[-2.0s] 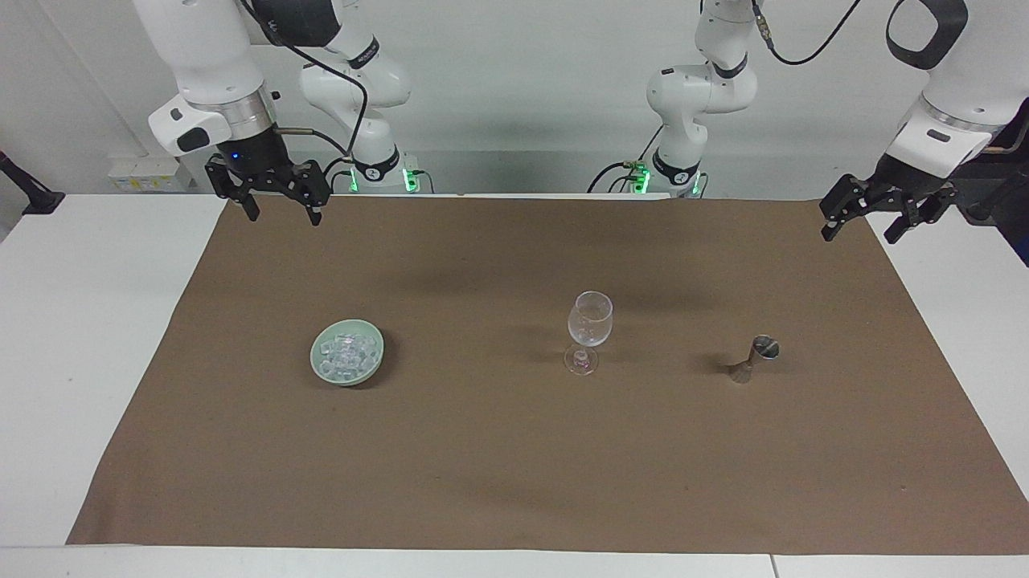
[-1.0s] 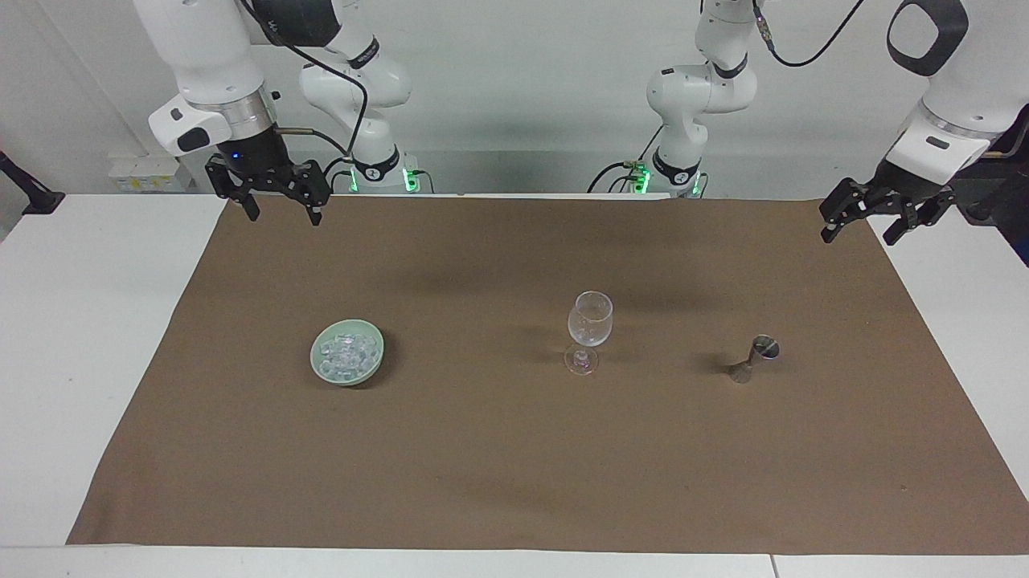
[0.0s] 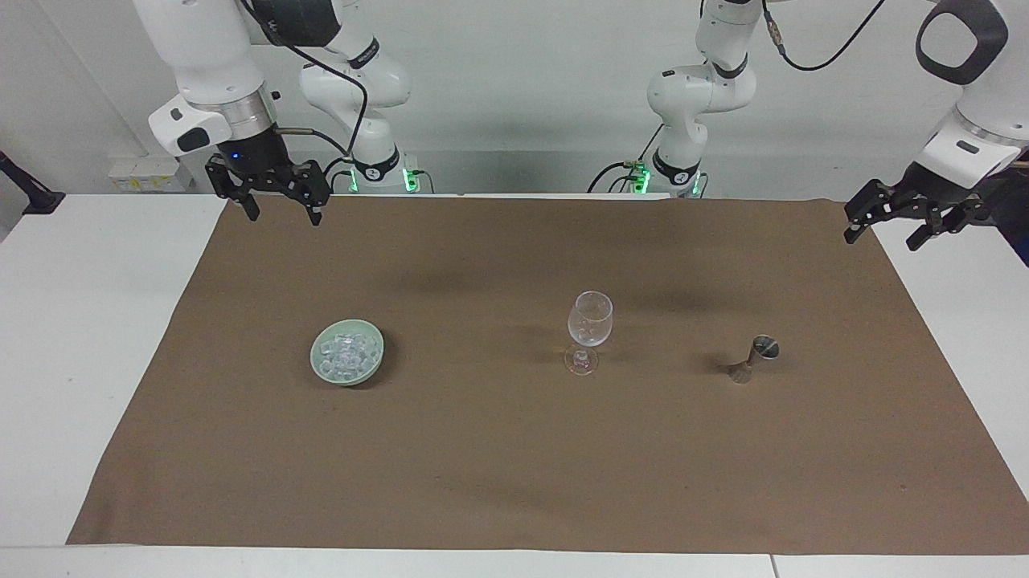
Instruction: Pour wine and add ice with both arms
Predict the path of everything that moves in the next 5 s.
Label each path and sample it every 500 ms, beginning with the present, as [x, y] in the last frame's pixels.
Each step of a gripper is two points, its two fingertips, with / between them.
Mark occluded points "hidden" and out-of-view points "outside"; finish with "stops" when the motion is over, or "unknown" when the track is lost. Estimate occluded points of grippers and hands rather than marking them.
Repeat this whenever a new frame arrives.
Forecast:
robot's left gripper: [850, 239]/[908, 246] [857, 247]/[910, 264] [861, 265]/[905, 298] [855, 291]/[891, 336] [832, 320]/[861, 365] [800, 338]/[823, 383] [775, 348]/[796, 392] [754, 342]/[770, 386] [748, 343]/[764, 386] [744, 348]/[756, 379] [745, 356]/[750, 369]
robot's right gripper: [258, 216]/[315, 221] [258, 216]/[315, 221] [234, 214]/[289, 221] stops

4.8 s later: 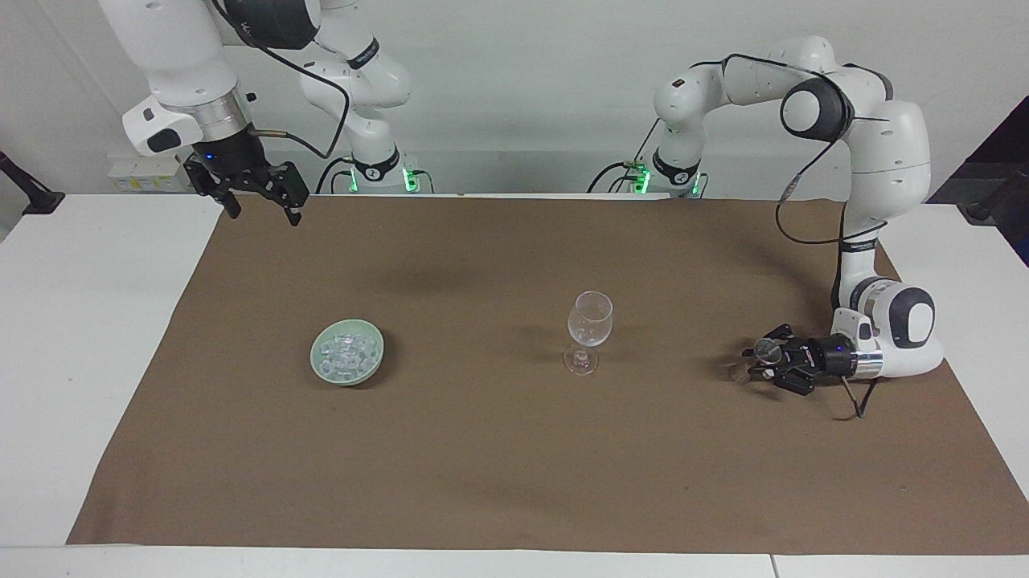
metal jigger: [754, 360] [752, 357] [750, 352] [733, 344] [701, 337] [680, 324] [666, 311] [647, 313] stops
robot's left gripper: [745, 355]/[751, 370] [745, 356]/[749, 367] [742, 350]/[746, 360] [721, 342]/[724, 352] [691, 338]/[693, 348] [666, 326]/[668, 336] [656, 312]/[658, 322] [635, 316]/[637, 326] stops

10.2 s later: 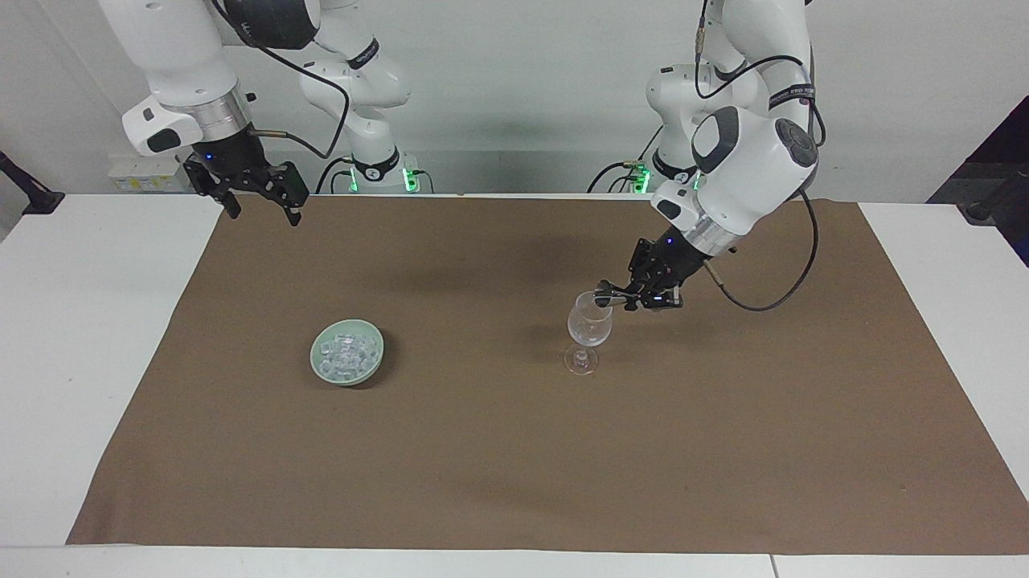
metal jigger: [625, 295] [632, 299] [627, 297] [627, 294] [626, 289] [625, 285] [625, 284] [622, 284] [632, 289] [666, 297] [699, 299]
robot's left gripper: [624, 299]/[628, 309] [633, 302]/[637, 311] [630, 301]/[634, 310] [630, 296]/[636, 305] [636, 291]/[641, 300] [635, 286]/[640, 295] [632, 283]/[637, 292] [636, 284]/[641, 292] [632, 285]/[638, 293] [681, 297]/[688, 307] [695, 297]/[701, 307]
robot's right gripper: [239, 214]/[295, 221] [239, 214]/[295, 221] [239, 214]/[295, 221] [239, 214]/[295, 221] [239, 214]/[295, 221] [239, 214]/[295, 221] [239, 214]/[295, 221] [238, 214]/[294, 221] [238, 214]/[294, 221] [234, 221]/[290, 227] [263, 270]/[316, 275]

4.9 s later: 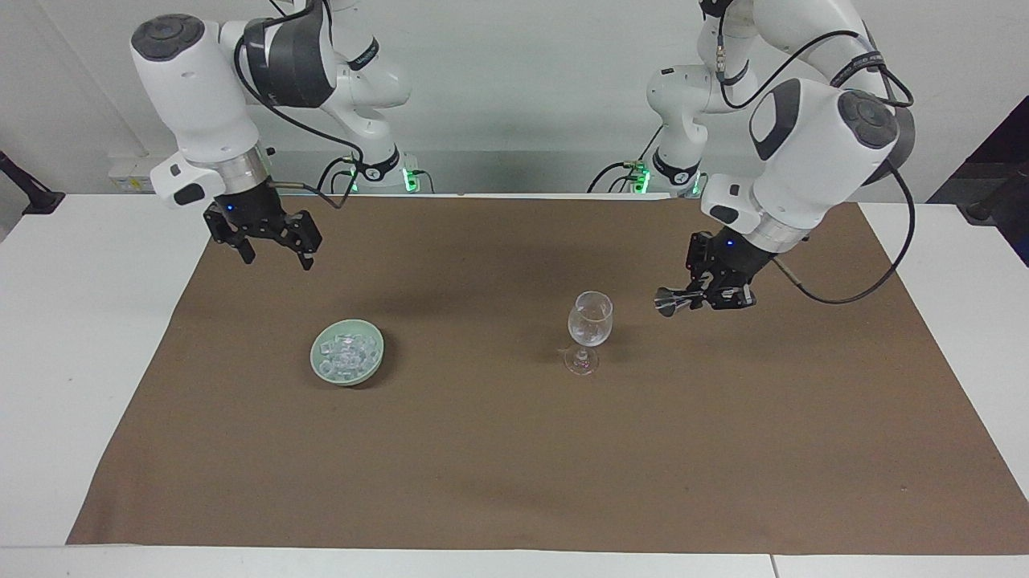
metal jigger: [685, 299] [755, 300] [770, 316] [781, 323] [780, 329] stops
clear ice cube: [344, 352] [344, 352] [344, 352] [344, 352] [344, 352] [344, 352] [344, 352] [344, 353] [334, 346] [315, 303] [345, 282]
robot's left gripper: [688, 296]/[694, 306] [743, 300]/[748, 312] [756, 318]/[760, 328] [779, 322]/[784, 331] [767, 330]/[772, 339] [764, 330]/[769, 339] [760, 332]/[764, 341] [761, 333]/[766, 342] [766, 324]/[778, 349] [807, 314]/[826, 343] [840, 290]/[860, 323]
robot's right gripper: [254, 260]/[308, 266] [295, 309]/[345, 311] [312, 329]/[360, 330] [320, 342]/[367, 341] [323, 350]/[364, 348] [330, 354]/[358, 352] [332, 356]/[357, 355] [337, 356]/[353, 356] [329, 352]/[345, 352] [303, 306]/[322, 307] [330, 283]/[349, 283]

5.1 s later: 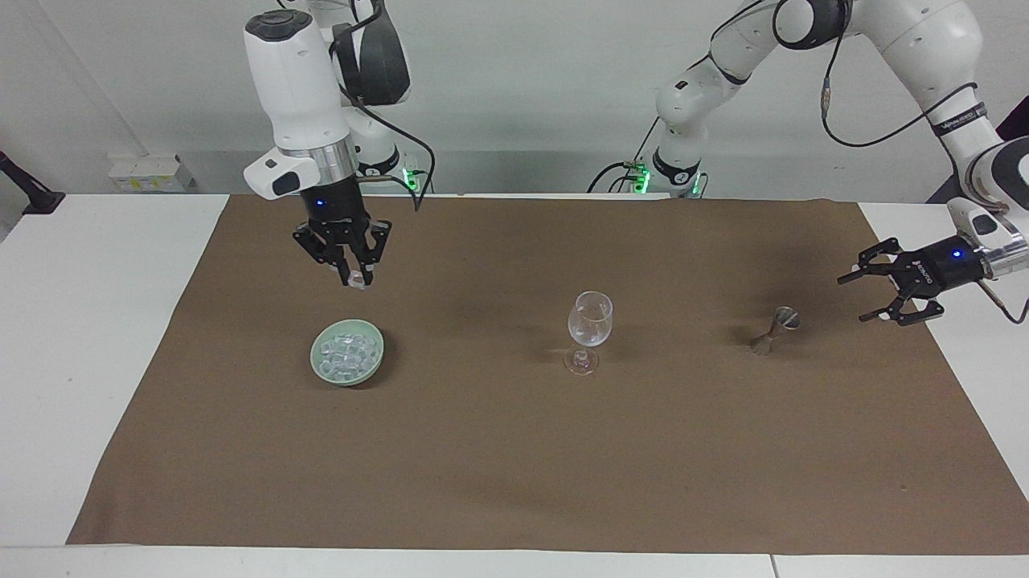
clear ice cube: [355, 279] [462, 267] [535, 264] [580, 269] [589, 285] [592, 296] [595, 299] [595, 299] [595, 299] [594, 304] [591, 327]
robot's left gripper: [840, 284]/[861, 319] [813, 278]/[842, 315] [769, 266]/[815, 296] [774, 237]/[830, 250] [774, 227]/[832, 232] [774, 226]/[833, 230] [790, 224]/[848, 227] [786, 223]/[844, 226] [785, 223]/[843, 226] [802, 223]/[859, 225] [796, 223]/[853, 226]
robot's right gripper: [350, 282]/[368, 282] [456, 269]/[471, 271] [531, 266]/[546, 268] [579, 272]/[594, 275] [585, 288]/[600, 291] [586, 299]/[601, 302] stops

